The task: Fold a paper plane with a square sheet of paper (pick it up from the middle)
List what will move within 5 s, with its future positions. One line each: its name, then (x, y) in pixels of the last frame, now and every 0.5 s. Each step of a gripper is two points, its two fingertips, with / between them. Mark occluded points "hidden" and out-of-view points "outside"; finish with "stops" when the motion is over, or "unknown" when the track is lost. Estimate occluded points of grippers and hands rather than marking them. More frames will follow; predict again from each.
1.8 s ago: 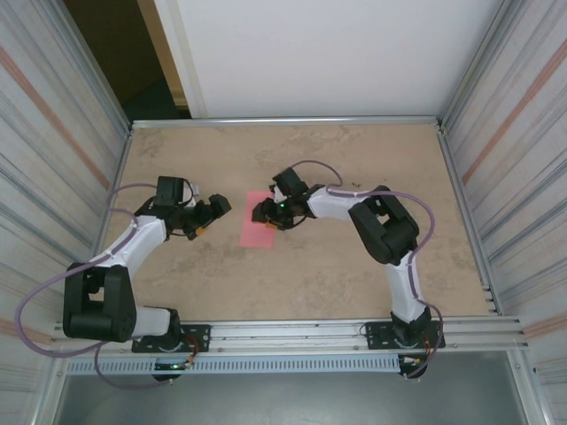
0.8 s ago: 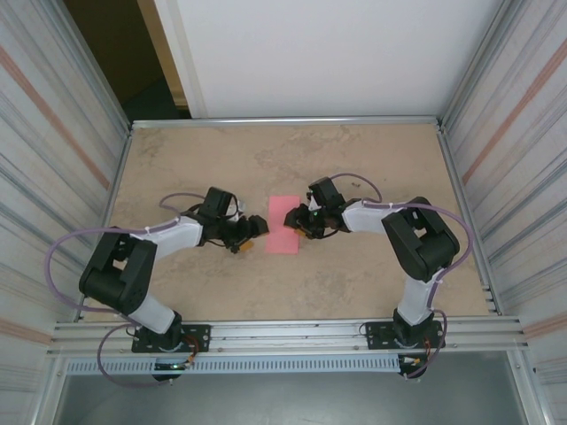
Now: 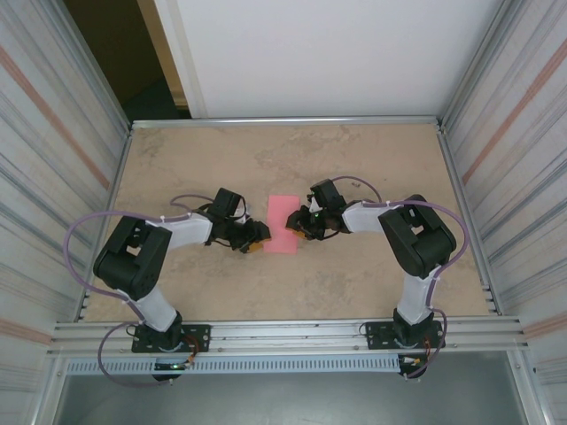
robot's left gripper: (263, 245)/(271, 239) (268, 238)/(275, 233) (268, 234)/(273, 230) (271, 229)/(272, 229) (272, 225)/(272, 225) (272, 226)/(272, 226) (272, 226)/(272, 225) (272, 227)/(273, 227) (269, 224)/(272, 221) (262, 209)/(269, 204) (276, 218)/(280, 216)
robot's right gripper: (287, 227)/(294, 231) (288, 227)/(294, 231) (288, 227)/(294, 231) (288, 226)/(295, 231) (286, 211)/(301, 212) (276, 242)/(290, 229) (275, 248)/(286, 234) (275, 240)/(281, 231) (277, 238)/(277, 238) (283, 243)/(283, 243) (280, 252)/(280, 252)

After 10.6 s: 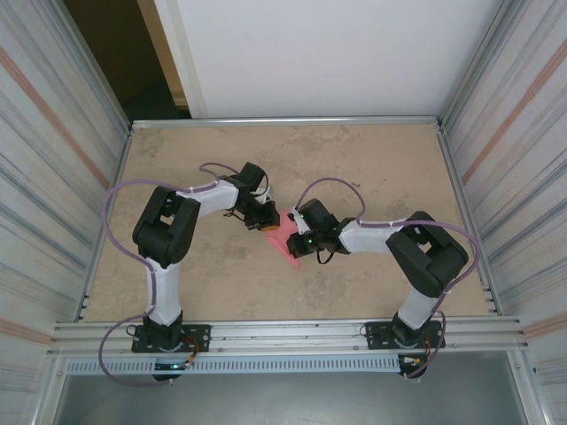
robot's left gripper: (276, 228)/(279, 227) (276, 227)/(279, 226) (273, 219)/(278, 217) (280, 237)/(282, 236) (278, 243)/(280, 241) stops
robot's right gripper: (289, 246)/(289, 246) (288, 246)/(288, 246) (288, 245)/(288, 245) (287, 245)/(287, 245) (287, 245)/(287, 245) (287, 245)/(287, 245) (287, 245)/(287, 244) (292, 234)/(301, 234) (288, 240)/(291, 240) (282, 247)/(282, 247) (284, 251)/(285, 251)

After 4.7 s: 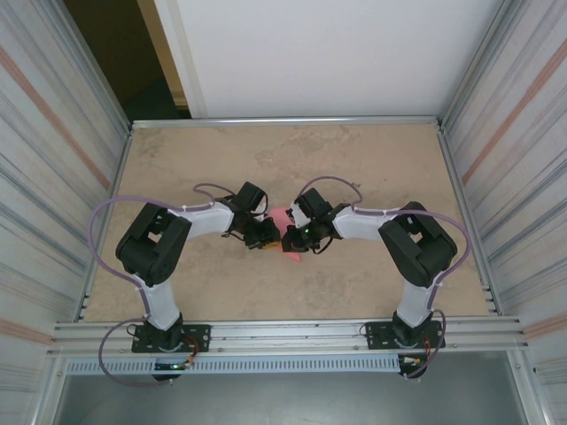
robot's right gripper: (283, 249)/(283, 249) (284, 251)/(285, 251) (284, 252)/(285, 252) (286, 252)/(287, 252) (289, 256)/(290, 256) (291, 257)/(293, 257) (296, 262)/(297, 262) (297, 263)/(299, 263) (289, 251)/(289, 251) stops

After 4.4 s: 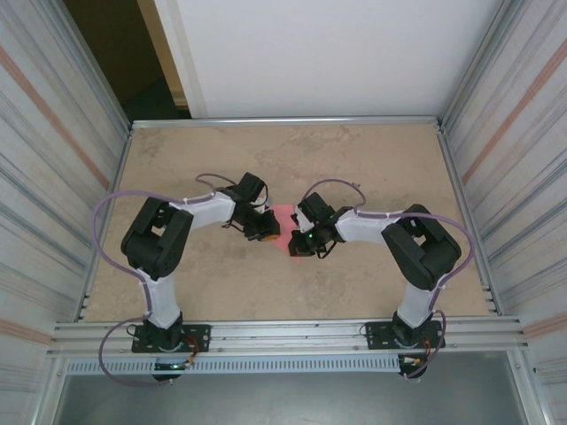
robot's left gripper: (276, 237)/(279, 236) (284, 241)/(286, 241) (285, 246)/(286, 246) (265, 233)/(267, 233) (250, 222)/(254, 220) (247, 230)/(258, 221) (253, 234)/(264, 225) (258, 239)/(268, 231) (263, 242)/(270, 237) (265, 240)/(271, 234) (267, 239)/(273, 233)
robot's right gripper: (291, 253)/(291, 253) (291, 253)/(291, 253) (291, 253)/(291, 253) (290, 254)/(290, 254) (285, 248)/(289, 248) (279, 232)/(290, 235) (285, 237)/(295, 240) stops

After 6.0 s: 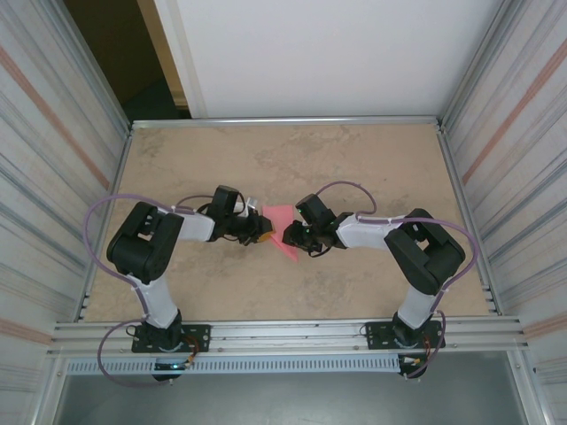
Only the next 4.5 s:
pink sheet of paper: (280, 228) (271, 221) (265, 219) (264, 220) (264, 220) (263, 221) (262, 222) (262, 224) stops
robot's left gripper: (274, 233)/(276, 231) (269, 228)/(269, 227) (263, 225)/(263, 224) (263, 226)/(263, 225) (263, 225)/(263, 224) (261, 226)/(264, 222) (245, 220)/(252, 211) (251, 231)/(259, 222) (256, 233)/(264, 225) (257, 236)/(265, 228)
robot's right gripper: (286, 240)/(294, 242) (282, 227)/(298, 227) (273, 242)/(283, 236) (271, 239)/(280, 233) (273, 239)/(281, 234) (274, 237)/(276, 235) (273, 238)/(275, 237) (273, 238)/(274, 238) stops

